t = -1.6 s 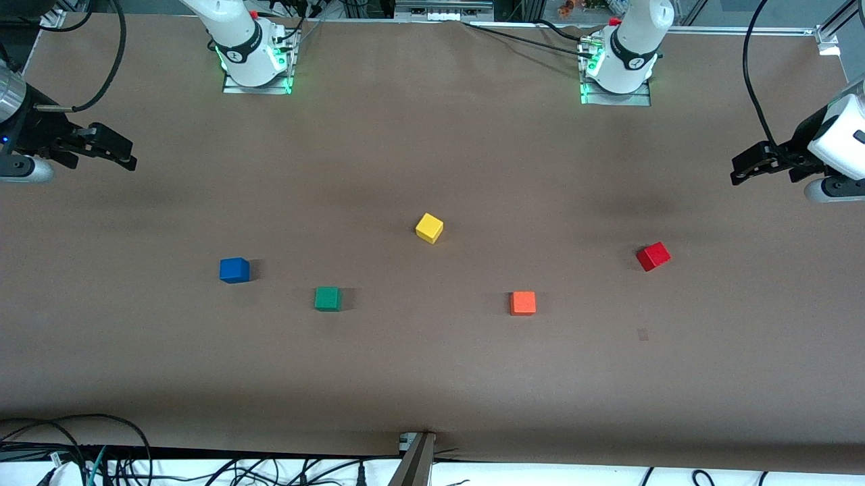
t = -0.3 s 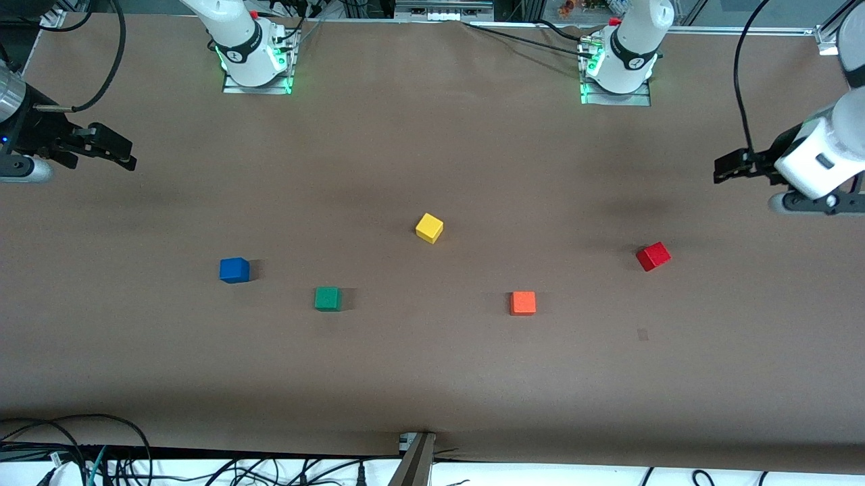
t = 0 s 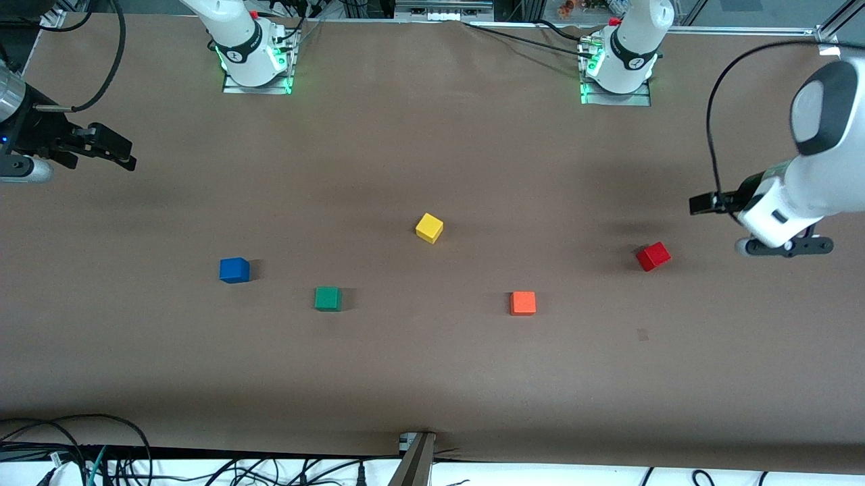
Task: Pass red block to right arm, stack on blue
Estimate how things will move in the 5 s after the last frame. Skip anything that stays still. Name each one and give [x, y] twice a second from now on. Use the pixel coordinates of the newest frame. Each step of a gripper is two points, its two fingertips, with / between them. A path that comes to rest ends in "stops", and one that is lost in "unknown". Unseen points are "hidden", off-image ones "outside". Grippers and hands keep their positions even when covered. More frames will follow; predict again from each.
red block: [653, 257] [653, 257] [654, 256] [656, 256] [651, 255] [630, 256] [608, 258] [551, 249] [486, 236] [431, 223] [407, 208]
robot's left gripper: [692, 210]/[739, 208] [661, 250]/[700, 241] [647, 257]/[682, 247] [641, 262]/[673, 251] [648, 263]/[667, 256] [645, 257]/[668, 260] [600, 249]/[615, 268] [541, 242]/[547, 268] [477, 219]/[477, 247] [420, 209]/[416, 238] [400, 196]/[395, 225]
robot's right gripper: [78, 164]/[131, 166] [78, 164]/[131, 166] [78, 164]/[131, 166] [79, 165]/[132, 166] [80, 165]/[133, 166] [80, 164]/[133, 166] [80, 164]/[133, 166] [93, 173]/[144, 174] [154, 182]/[195, 178] [243, 187]/[261, 181] [305, 218]/[303, 216]

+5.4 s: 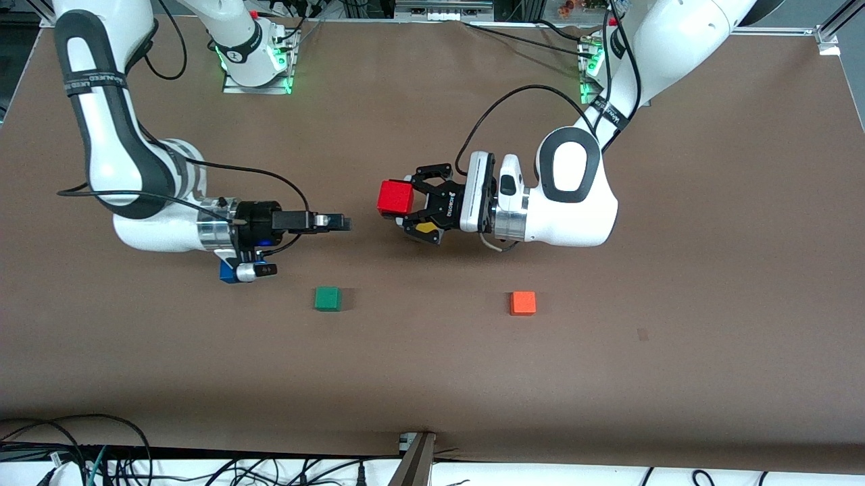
red block: [395, 197] [391, 196] [389, 196] [389, 196] [389, 197] [389, 197] [389, 197] [386, 199] [367, 202] [348, 204] [309, 207]
robot's left gripper: [388, 185]/[382, 213] [384, 183]/[378, 211] [382, 183]/[376, 211] [382, 183]/[377, 212] [382, 184]/[377, 213] [381, 184]/[376, 213] [381, 185]/[376, 214] [382, 183]/[376, 216] [379, 163]/[370, 214] [393, 168]/[387, 223] [446, 201]/[446, 257]
robot's right gripper: [352, 223]/[345, 220] [365, 217]/[359, 214] [368, 203]/[363, 197] [399, 199]/[399, 193] [394, 196]/[393, 188] [383, 204]/[381, 191] [384, 209]/[384, 199] [385, 210]/[385, 202] [385, 210]/[385, 202] [357, 216]/[356, 207] [302, 218]/[303, 209]

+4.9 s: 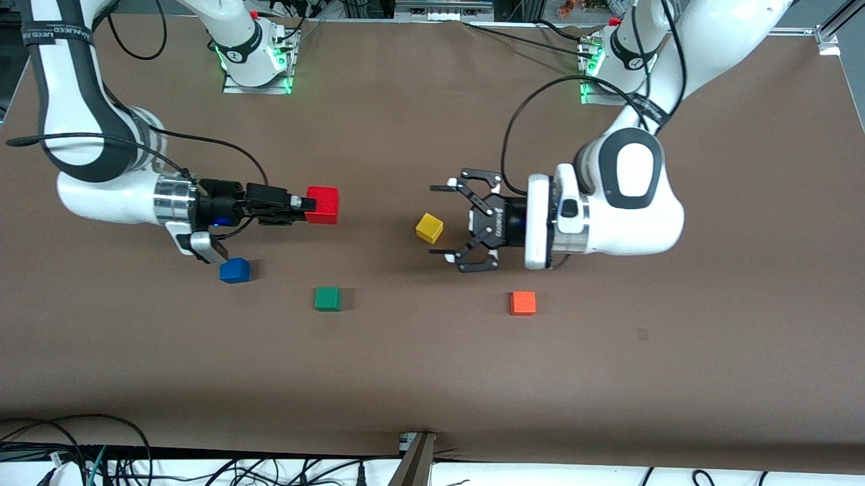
red block: [322, 205] [274, 212] [227, 228] [212, 250] [218, 260] [220, 262] stops
robot's left gripper: [428, 190]/[426, 247] [477, 213]/[479, 266] [525, 212]/[531, 258] [577, 199]/[605, 232] [632, 202]/[683, 207] [672, 208]/[729, 206] [716, 211]/[768, 206] [728, 188]/[780, 183] [713, 181]/[765, 178] [701, 178]/[754, 175] [693, 176]/[745, 174]
robot's right gripper: [319, 215]/[318, 206] [256, 220]/[265, 212] [202, 234]/[221, 230] [197, 258]/[220, 255] [202, 264]/[225, 261] [205, 266]/[227, 263] stops

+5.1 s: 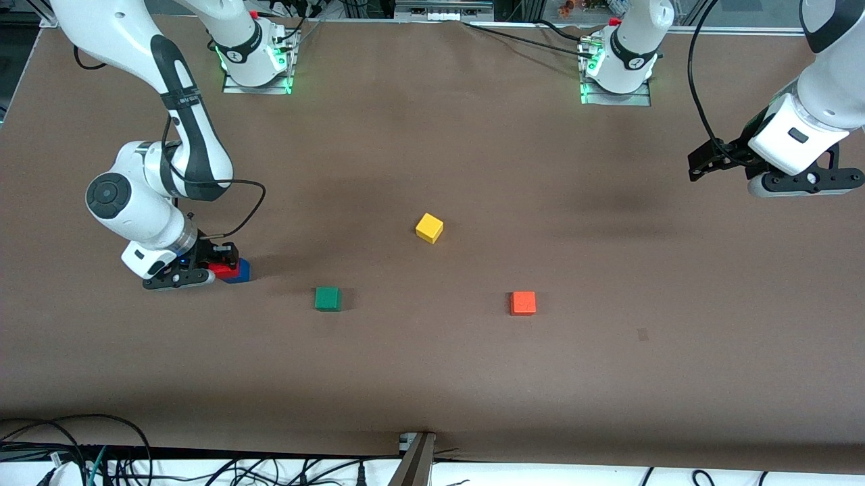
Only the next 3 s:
robot's left gripper: [692, 176]/[745, 174] [674, 175]/[726, 175] [668, 176]/[721, 177] [672, 179]/[725, 179] [676, 179]/[730, 179] stops
robot's right gripper: [208, 269]/[232, 266] [199, 269]/[237, 265] [178, 281]/[218, 277] [154, 256]/[197, 255] [128, 195]/[172, 197] [107, 163]/[154, 164] [115, 159]/[166, 159]

